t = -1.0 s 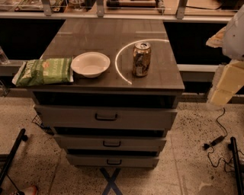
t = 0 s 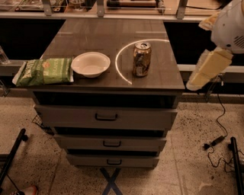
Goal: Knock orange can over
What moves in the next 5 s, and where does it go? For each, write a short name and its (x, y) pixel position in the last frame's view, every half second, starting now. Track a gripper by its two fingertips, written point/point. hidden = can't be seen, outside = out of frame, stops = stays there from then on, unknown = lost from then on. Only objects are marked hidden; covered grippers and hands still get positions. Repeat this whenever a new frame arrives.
orange can: (142, 59) (142, 59) (142, 59) (142, 59) (142, 59) (142, 59) (143, 58) (138, 54) (128, 45) stops
robot gripper: (190, 88)/(199, 25) (172, 67)/(190, 8) (150, 53)/(174, 5) (144, 57)/(168, 16) (138, 60)/(161, 27) (134, 61)/(154, 36) (134, 54)/(144, 40) (128, 50)/(137, 37) (115, 42)/(122, 29) (115, 45)/(122, 32) (115, 45)/(121, 32)

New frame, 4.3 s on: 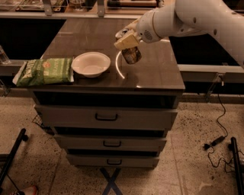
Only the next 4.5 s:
orange can: (128, 46) (128, 46) (127, 45) (131, 45) (141, 46) (141, 53) (140, 56) (139, 57) stops
robot gripper: (115, 45)/(122, 32) (115, 45)/(122, 32) (115, 45)/(121, 33) (120, 46)/(124, 34) (130, 48)/(133, 36) (129, 58)/(132, 46) (129, 63)/(132, 47) (128, 67)/(132, 45) (128, 69)/(133, 45) (138, 65)/(143, 39)

